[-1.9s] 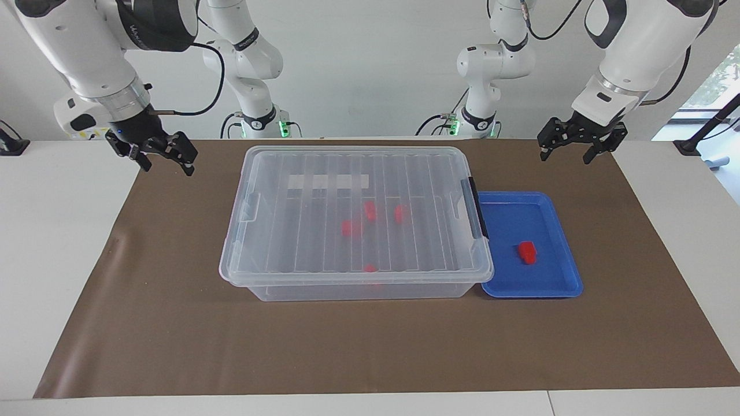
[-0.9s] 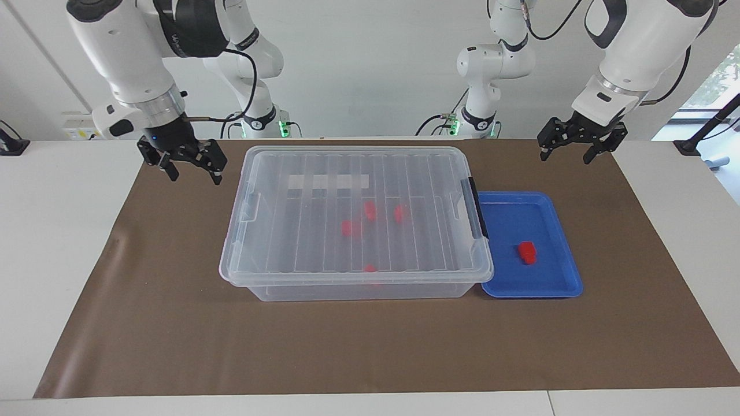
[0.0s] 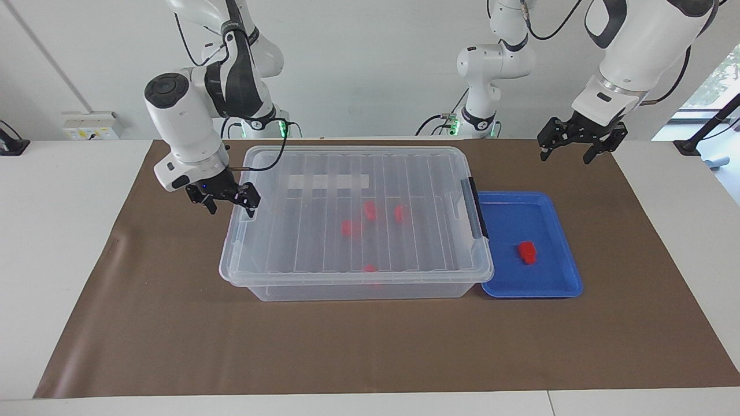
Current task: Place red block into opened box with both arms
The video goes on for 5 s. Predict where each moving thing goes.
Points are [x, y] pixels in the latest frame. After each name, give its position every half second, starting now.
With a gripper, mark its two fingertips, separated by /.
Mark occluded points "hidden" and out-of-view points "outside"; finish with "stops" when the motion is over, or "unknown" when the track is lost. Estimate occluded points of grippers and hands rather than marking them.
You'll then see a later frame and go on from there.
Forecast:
clear plastic lid: [356, 213] [346, 213] [327, 212] [302, 211] [284, 211] [271, 209] [262, 209] stops
robot's left gripper: [547, 157]/[587, 159] [547, 157]/[587, 159] [547, 157]/[587, 159] [547, 157]/[587, 159] [547, 157]/[587, 159] [539, 178]/[578, 180] [524, 208]/[559, 209] [515, 237]/[548, 238] [518, 245]/[549, 245] [519, 253]/[541, 253] [530, 251]/[541, 251]
robot's right gripper: [215, 212]/[251, 215] [200, 215]/[235, 217] [179, 218]/[215, 218] [152, 217]/[189, 216] [133, 215]/[171, 213] [124, 213]/[162, 211] [116, 212]/[154, 210] [111, 210]/[149, 208] [124, 190]/[166, 188] [157, 164]/[200, 164] [177, 159]/[218, 162]

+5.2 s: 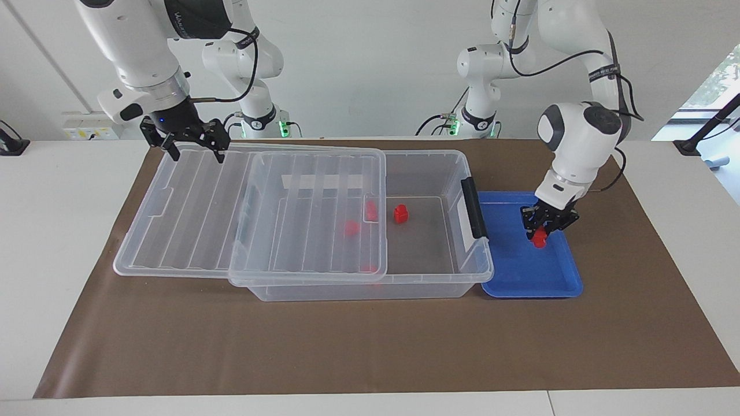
clear plastic lid: [259, 209] [259, 209] [259, 209] [259, 209] [259, 209] [259, 209] [259, 209] [259, 209] [260, 209] [267, 210] [293, 211]
red block: [539, 237] [509, 202] [444, 217] [431, 248] [429, 261] stops
robot's left gripper: [533, 235]/[545, 235] [501, 202]/[515, 203] [436, 220]/[449, 220] [425, 250]/[436, 250] [413, 257]/[440, 258] [422, 234]/[457, 234] [446, 204]/[483, 202] [497, 202]/[534, 201] [545, 195]/[584, 192] [551, 165]/[590, 165] [544, 159]/[583, 160]
robot's right gripper: [179, 158]/[220, 160] [179, 157]/[220, 159] [178, 157]/[220, 159] [178, 157]/[220, 159] [178, 157]/[220, 159] [178, 157]/[219, 159] [156, 169]/[180, 169] [123, 188]/[123, 188] [126, 210]/[126, 210] [143, 218]/[143, 218] [168, 222]/[168, 222]

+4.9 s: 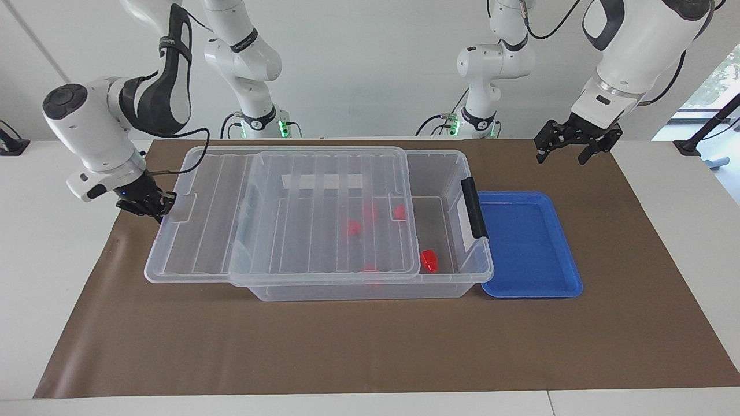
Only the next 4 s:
clear plastic lid: [288, 211] [313, 211] [338, 212] [347, 213] [354, 213] stops
robot's right gripper: [162, 221]/[162, 221] [187, 223]/[187, 223] [215, 223]/[216, 223] [218, 223]/[219, 223] [226, 223]/[227, 223] [205, 208]/[221, 210] [167, 162]/[208, 168] [161, 160]/[201, 165] [170, 159]/[212, 161]

